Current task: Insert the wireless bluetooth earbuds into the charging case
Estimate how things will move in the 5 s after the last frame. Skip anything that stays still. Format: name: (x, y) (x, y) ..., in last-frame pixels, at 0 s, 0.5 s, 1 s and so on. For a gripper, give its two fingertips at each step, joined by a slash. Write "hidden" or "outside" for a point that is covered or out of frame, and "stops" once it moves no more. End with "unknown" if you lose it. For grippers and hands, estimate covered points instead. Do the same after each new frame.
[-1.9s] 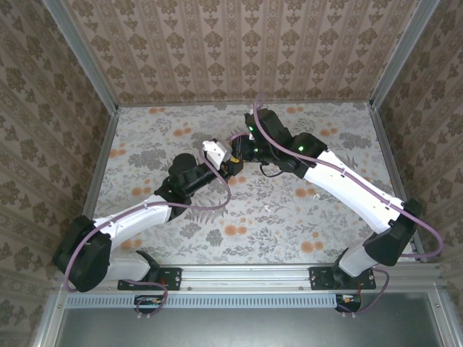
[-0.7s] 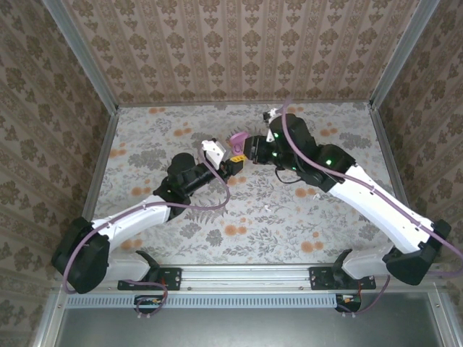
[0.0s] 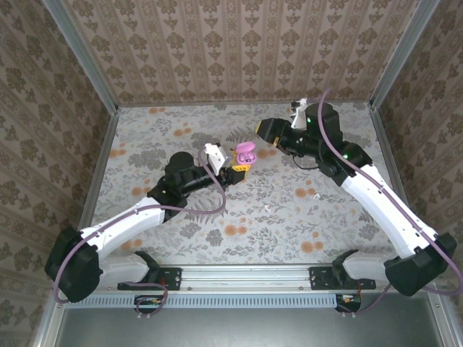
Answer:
pink charging case: (246, 153) (247, 153) (247, 154) (245, 153) (243, 148) (250, 151) (264, 159) (275, 166) stops
robot's left gripper: (244, 157)/(249, 165) (244, 156)/(249, 165) (243, 155)/(249, 163) (243, 151)/(249, 159) (242, 147)/(248, 155) (241, 146)/(250, 157) (234, 145)/(247, 162) (226, 145)/(240, 160) (220, 147)/(235, 162) stops
robot's right gripper: (257, 129)/(267, 135) (245, 137)/(255, 144) (245, 146)/(254, 153) (243, 146)/(248, 154) (242, 146)/(244, 153) (244, 148)/(245, 153) (270, 142)/(272, 146) (272, 167)/(276, 171) (270, 164)/(274, 168) (270, 163)/(276, 167) (271, 163)/(278, 168)

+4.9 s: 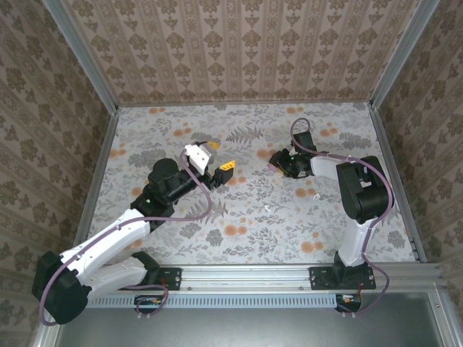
white charging case: hidden hidden hidden hidden (192, 165) hidden hidden hidden hidden hidden (236, 192)
robot's left gripper: (219, 146)/(234, 161) (219, 146)/(234, 161) (218, 146)/(233, 161) (190, 145)/(207, 148) (177, 158)/(193, 155) (183, 168)/(199, 167) (187, 168)/(200, 168) (194, 170)/(204, 172) (227, 181)/(235, 189) (221, 171)/(230, 179) (187, 164)/(199, 165)
robot's right gripper: (271, 162)/(278, 168) (273, 165)/(280, 172) (275, 165)/(283, 172) (280, 156)/(288, 163) (284, 156)/(293, 163) (285, 162)/(294, 170) (285, 164)/(294, 172) (285, 166)/(295, 174) (286, 171)/(296, 178) (275, 176)/(284, 182) (243, 191)/(251, 180)

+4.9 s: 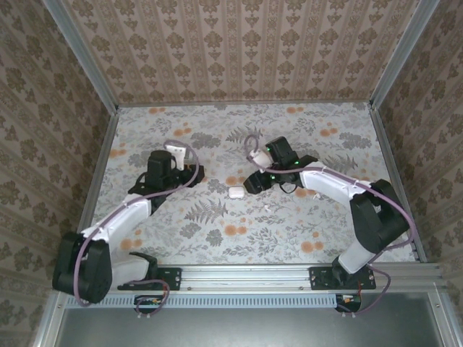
white charging case: (236, 192) (236, 192) (236, 192) (236, 192) (236, 192) (234, 186) (233, 168) (235, 166) stops
robot's left gripper: (191, 167)/(203, 168) (175, 165)/(188, 165) (171, 164)/(185, 164) (171, 164)/(184, 164) (171, 164)/(184, 164) (176, 166)/(189, 166) (215, 166)/(224, 169) (229, 165)/(237, 168) (232, 169)/(238, 171) stops
robot's right gripper: (245, 186)/(255, 178) (243, 197)/(242, 181) (239, 198)/(237, 183) (241, 200)/(239, 188) (241, 200)/(239, 189) (239, 195)/(239, 185) (238, 176)/(240, 164) stops

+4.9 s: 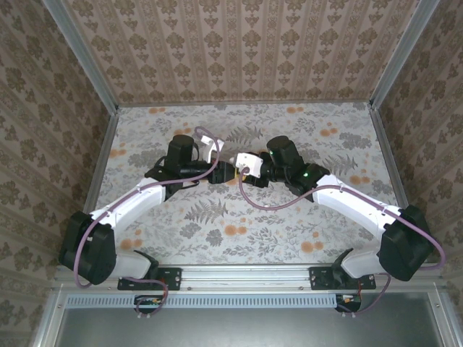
white charging case: (234, 163) (234, 163) (234, 162) (229, 157) (226, 152) (228, 152) stops
robot's left gripper: (235, 169)/(239, 171) (234, 169)/(239, 170) (235, 170)/(239, 171) (232, 163)/(235, 164) (225, 153)/(227, 157) (225, 148)/(228, 153) (230, 151)/(232, 156) (231, 153)/(233, 157) (233, 155)/(235, 160) (231, 152)/(233, 157) (231, 152)/(234, 156)
robot's right gripper: (239, 174)/(241, 162) (239, 176)/(241, 164) (239, 175)/(242, 163) (240, 171)/(249, 150) (248, 153)/(259, 147) (236, 156)/(244, 153) (235, 153)/(243, 151) (238, 146)/(247, 145) (241, 137)/(251, 137) (239, 152)/(248, 146) (238, 153)/(246, 148)

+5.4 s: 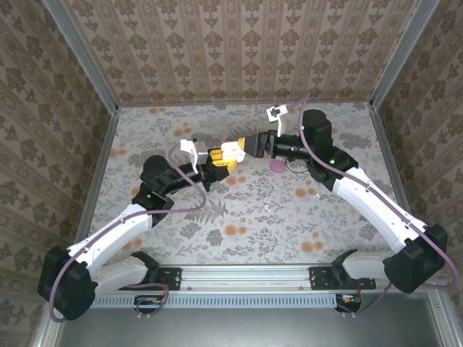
robot's right gripper: (240, 141)/(248, 138) (272, 133)/(284, 132) (315, 181)/(326, 189) (313, 189)/(324, 195) (310, 189)/(320, 194) (310, 192)/(319, 195) (310, 192)/(319, 195) (311, 194)/(319, 196) (311, 195)/(319, 197) (312, 198)/(320, 199) (315, 198)/(320, 198)

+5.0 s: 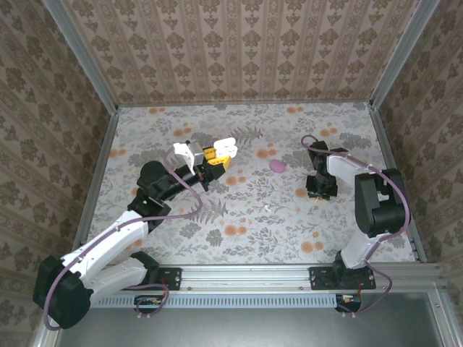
white earbud: (316, 200) (302, 201) (288, 202) (283, 204) (283, 206) hidden (285, 207) (285, 207) (285, 207) (285, 207) hidden
robot's right gripper: (315, 198)/(320, 198) (296, 197)/(301, 198) (282, 201)/(288, 202) (284, 199)/(292, 201) (283, 201)/(288, 201) (284, 206)/(289, 202) (283, 198)/(295, 194) (284, 203)/(296, 209) (281, 203)/(291, 208) (284, 206)/(292, 210) (289, 211)/(300, 213)

